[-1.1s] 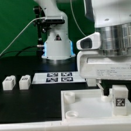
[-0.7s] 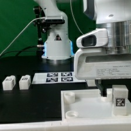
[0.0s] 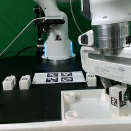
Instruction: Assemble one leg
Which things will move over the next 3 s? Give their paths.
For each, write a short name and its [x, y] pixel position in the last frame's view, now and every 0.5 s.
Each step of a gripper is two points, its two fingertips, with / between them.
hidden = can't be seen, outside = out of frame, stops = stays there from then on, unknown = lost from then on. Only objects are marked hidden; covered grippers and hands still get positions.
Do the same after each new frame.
gripper: [112, 95]/[122, 98] [119, 94]/[120, 99] [118, 91]/[127, 101] [109, 93]/outside [103, 95]/[130, 96] [112, 94]/[124, 96] [116, 93]/[120, 98]

